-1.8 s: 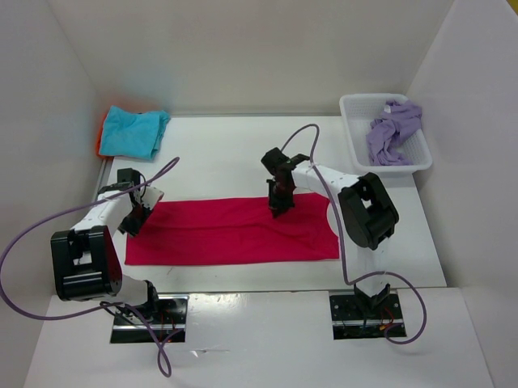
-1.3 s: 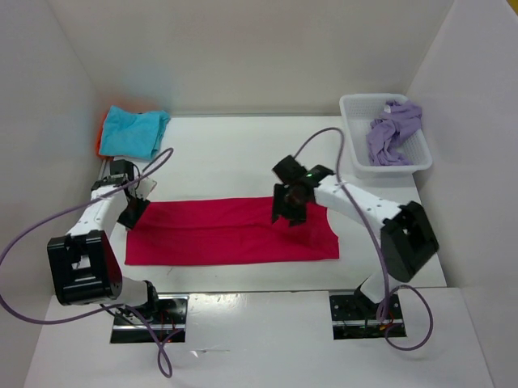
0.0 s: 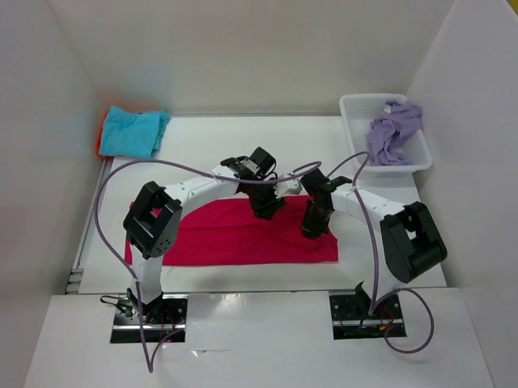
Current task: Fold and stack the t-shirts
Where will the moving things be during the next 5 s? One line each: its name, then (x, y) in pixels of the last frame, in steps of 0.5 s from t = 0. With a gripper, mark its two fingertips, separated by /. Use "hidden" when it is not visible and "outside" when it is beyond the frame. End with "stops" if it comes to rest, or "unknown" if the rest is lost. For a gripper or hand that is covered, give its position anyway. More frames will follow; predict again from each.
robot's left gripper: (269, 209)/(272, 220) (266, 203)/(269, 215) (265, 211)/(267, 229) (276, 208)/(275, 229) (278, 227)/(277, 233) (276, 235)/(276, 235) (275, 233)/(275, 233) (270, 232)/(270, 232) (266, 231)/(266, 231) (266, 231)/(266, 231) (270, 220)/(270, 220)
robot's right gripper: (304, 240)/(304, 240) (298, 260)/(299, 260) (300, 254)/(312, 259) (303, 255)/(315, 261) (305, 254)/(317, 260) (301, 259)/(312, 265) (300, 261)/(302, 262) (302, 248)/(302, 248) (298, 258)/(298, 258) (298, 250)/(298, 250) (311, 223)/(311, 223)

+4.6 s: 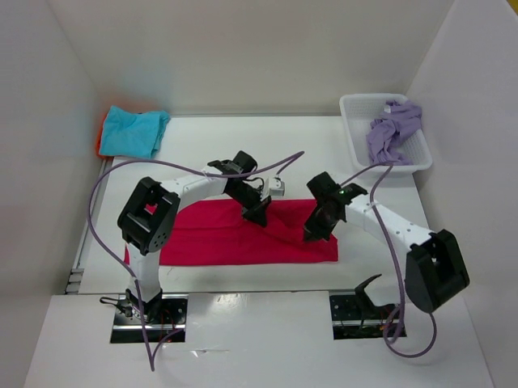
red t-shirt: (231, 232) (231, 232) (231, 231) (231, 231) (231, 231) (231, 231) (229, 232) (228, 232) (226, 232) (222, 232) (207, 216)
robot's left gripper: (267, 226)/(267, 226) (270, 221)/(270, 221) (266, 209)/(267, 210) (259, 198)/(263, 202) (237, 199)/(243, 203) (241, 220)/(246, 224) (238, 219)/(243, 222) (229, 217)/(236, 223) (181, 191)/(192, 196) (119, 201)/(136, 204) (100, 217)/(119, 217)
robot's right gripper: (305, 240)/(305, 240) (313, 219)/(313, 219) (314, 209)/(321, 214) (314, 214)/(324, 222) (306, 228)/(318, 235) (310, 231)/(310, 231) (314, 235)/(314, 235) (314, 239)/(328, 248) (317, 253)/(332, 265) (318, 254)/(319, 256) (306, 206)/(306, 206)

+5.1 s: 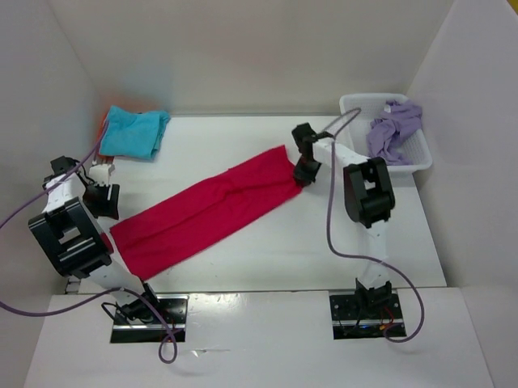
red t-shirt: (204, 212) (200, 203) (200, 201) (200, 201) (200, 201) (201, 202) (211, 204) (229, 208) (240, 210) stops
robot's left gripper: (99, 216)/(118, 217) (105, 217)/(126, 219) (93, 206)/(118, 208) (78, 207)/(109, 210) (92, 197)/(119, 199) (89, 195)/(116, 200) (100, 200)/(123, 209) (129, 197)/(145, 212) (175, 197)/(180, 224) (203, 246)/(185, 267) (217, 277)/(207, 281)
robot's right gripper: (298, 185)/(302, 187) (287, 128)/(311, 131) (252, 170)/(285, 166) (202, 258)/(225, 255) (163, 268)/(185, 270) (167, 275)/(171, 275) (202, 274)/(202, 274) (256, 280)/(256, 280) (263, 276)/(276, 279) (269, 273)/(284, 274) (274, 267)/(289, 269)

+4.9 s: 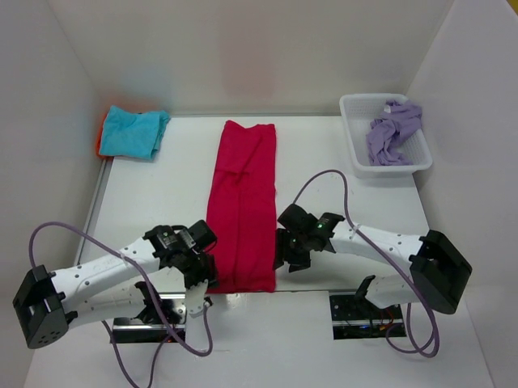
red t-shirt: (241, 210) (241, 210) (241, 210) (241, 210) (241, 209) (242, 201) (244, 187) (245, 180) stops
robot's left gripper: (218, 275)/(209, 279) (209, 279)/(195, 281) (214, 284)/(203, 285) (210, 285)/(210, 285) (216, 281)/(216, 281) (218, 236)/(218, 236) (218, 199)/(218, 199) (221, 187)/(221, 187) (219, 181)/(219, 187) (205, 173)/(208, 183) (194, 181)/(198, 199)
robot's right gripper: (274, 268)/(288, 270) (275, 270)/(289, 272) (275, 273)/(289, 275) (268, 284)/(282, 286) (271, 288)/(271, 288) (263, 253)/(263, 253) (266, 205)/(266, 205) (271, 195)/(271, 195) (273, 183)/(283, 188) (258, 200)/(258, 200) (247, 180)/(247, 180)

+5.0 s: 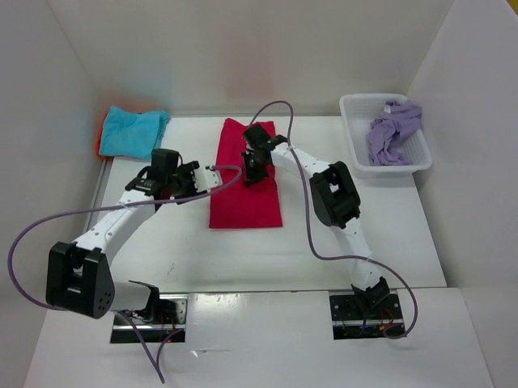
red t-shirt: (245, 176) (246, 175) (246, 175) (246, 175) (246, 175) (246, 193) (245, 212) (244, 211) (244, 204) (242, 200) (241, 199)
robot's left gripper: (190, 177)/(195, 193) (215, 212)/(207, 236) (218, 216)/(210, 236) (217, 221)/(215, 224) (216, 222)/(216, 222) (215, 236)/(215, 236) (207, 244)/(207, 244) (213, 195)/(213, 195) (220, 177)/(220, 177) (213, 178)/(215, 180) (207, 170)/(210, 176)
robot's right gripper: (247, 185)/(247, 185) (260, 176)/(272, 175) (275, 217)/(293, 220) (267, 219)/(283, 224) (274, 225)/(274, 225) (280, 234)/(280, 234) (278, 259)/(278, 259) (276, 225)/(276, 225) (278, 201)/(278, 201) (278, 157)/(284, 160) (264, 186)/(277, 188)

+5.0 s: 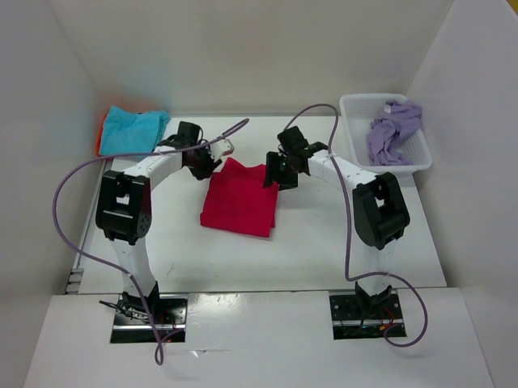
red t-shirt: (241, 199) (241, 199) (241, 199) (241, 198) (241, 198) (242, 199) (242, 185) (245, 181) (249, 181) stops
robot's left gripper: (208, 171)/(211, 177) (199, 171)/(210, 184) (211, 172)/(220, 184) (216, 172)/(220, 176) (224, 174)/(224, 174) (224, 180)/(224, 180) (225, 148)/(225, 148) (232, 150)/(232, 150) (227, 134)/(237, 142) (220, 138)/(231, 148) (223, 148)/(238, 156)
robot's right gripper: (265, 187)/(279, 188) (263, 188)/(279, 189) (265, 191)/(276, 191) (270, 191)/(271, 191) (270, 187)/(276, 188) (273, 187)/(273, 187) (272, 166)/(272, 166) (286, 167)/(286, 167) (290, 143)/(294, 144) (275, 169)/(275, 169) (283, 151)/(283, 151)

